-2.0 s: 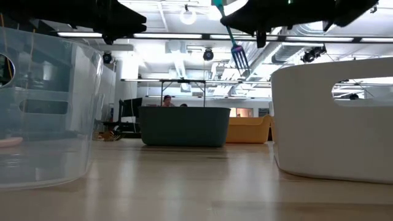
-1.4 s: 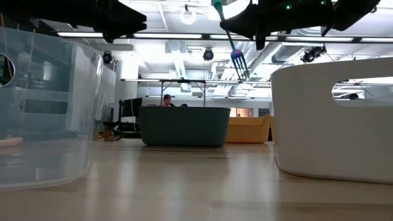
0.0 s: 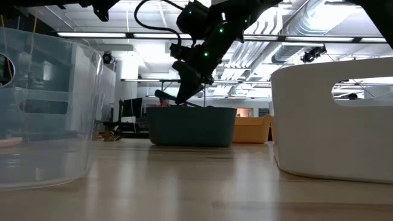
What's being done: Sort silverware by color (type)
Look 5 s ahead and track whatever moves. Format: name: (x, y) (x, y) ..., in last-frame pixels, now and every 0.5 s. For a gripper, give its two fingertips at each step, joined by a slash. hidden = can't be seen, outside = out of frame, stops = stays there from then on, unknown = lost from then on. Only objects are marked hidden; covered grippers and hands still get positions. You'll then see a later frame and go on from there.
pink-handled utensil: (10, 142) (10, 142) (10, 142) (10, 142) (10, 142) (10, 142) (10, 142) (10, 142) (11, 143) (13, 143) (21, 144)
robot's left gripper: outside outside outside (138, 4)/outside (142, 15)/(140, 6) (89, 83)/(95, 79) (28, 108)/(35, 112) (4, 120)/(1, 122) outside outside (23, 136)/(23, 136)
robot's right gripper: (179, 102)/(179, 102) (177, 103)/(179, 103) (206, 77)/(208, 79) (214, 14)/(215, 22) (216, 9)/(217, 16) (216, 15)/(217, 22) (217, 18)/(217, 25) stops

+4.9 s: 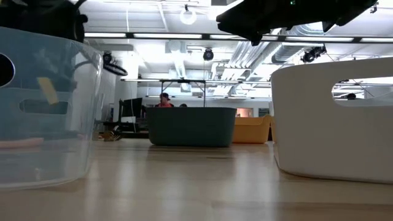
robot's left gripper: (17, 138)/(17, 138) (50, 123)/(50, 123) (24, 128)/(23, 132) (25, 134)/(25, 138) (31, 126)/(33, 130) (10, 139)/(13, 143) (16, 132)/(19, 136) (21, 130)/(25, 134) (19, 136)/(22, 141) (25, 134)/(28, 138) (28, 137)/(32, 141)

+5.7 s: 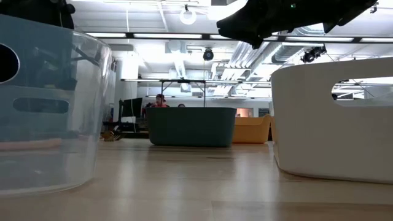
dark-handled knife: hidden hidden hidden (158, 29) (167, 37) (170, 44) (183, 77) (190, 93) hidden hidden hidden
robot's left gripper: (15, 146)/(18, 150) (21, 146)/(21, 146) (83, 84)/(83, 84) (165, 19)/(165, 19) (171, 31)/(171, 31) (173, 35)/(173, 35) (187, 79)/(187, 79) (191, 98)/(191, 98) (189, 98)/(188, 101) (175, 73)/(176, 72) (159, 31)/(158, 26)

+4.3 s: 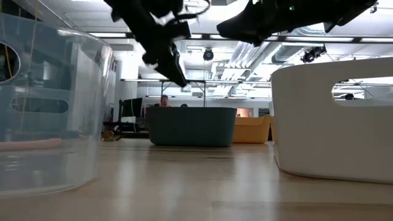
robot's left gripper: (184, 84)/(183, 86) (166, 41)/(166, 36) (158, 30)/(157, 25) stops
robot's right gripper: (218, 29)/(219, 33) (218, 29)/(219, 33) (218, 30)/(219, 35) (218, 33)/(220, 38) (266, 79)/(274, 78) (312, 125)/(322, 124) (323, 136)/(334, 134) (333, 142)/(343, 139) (335, 145)/(343, 141) (341, 144)/(342, 143) (323, 133)/(323, 132)

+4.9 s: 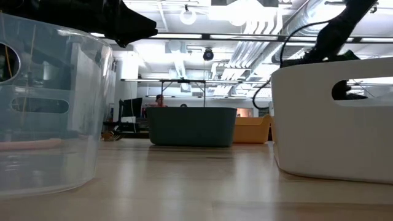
pink-handled fork: hidden hidden (251, 48) (243, 23) (238, 52) (233, 95) (246, 109) (251, 115) hidden hidden hidden
robot's right gripper: (329, 138)/(330, 138) (304, 103)/(304, 103) (258, 59)/(258, 59) (247, 31)/(247, 31) (257, 77)/(257, 77) (249, 105)/(249, 105) (257, 111)/(257, 111) (264, 112)/(264, 112) (265, 111)/(262, 107) (268, 90)/(267, 87) (255, 70)/(256, 72)

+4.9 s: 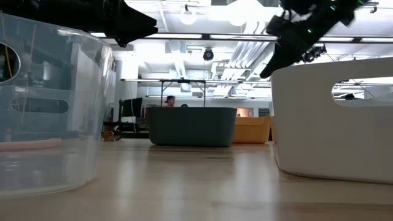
pink-handled utensil: (30, 145) (30, 145) (30, 145) (30, 145) (30, 145) (30, 145) (30, 145) (30, 145) (32, 145) (54, 126) (111, 85)
robot's left gripper: (158, 30)/(157, 24) (158, 31)/(157, 25) (158, 31)/(157, 26) (153, 50)/(154, 42) (37, 105)/(42, 99) (39, 117)/(46, 116) (48, 135)/(55, 137) (43, 146)/(49, 150) (43, 147)/(45, 149) (73, 125)/(75, 127) (135, 75)/(137, 77)
robot's right gripper: (260, 76)/(261, 77) (244, 38)/(245, 45) (244, 36)/(244, 43) (244, 38)/(245, 45) (245, 40)/(245, 47) (245, 40)/(245, 48) stops

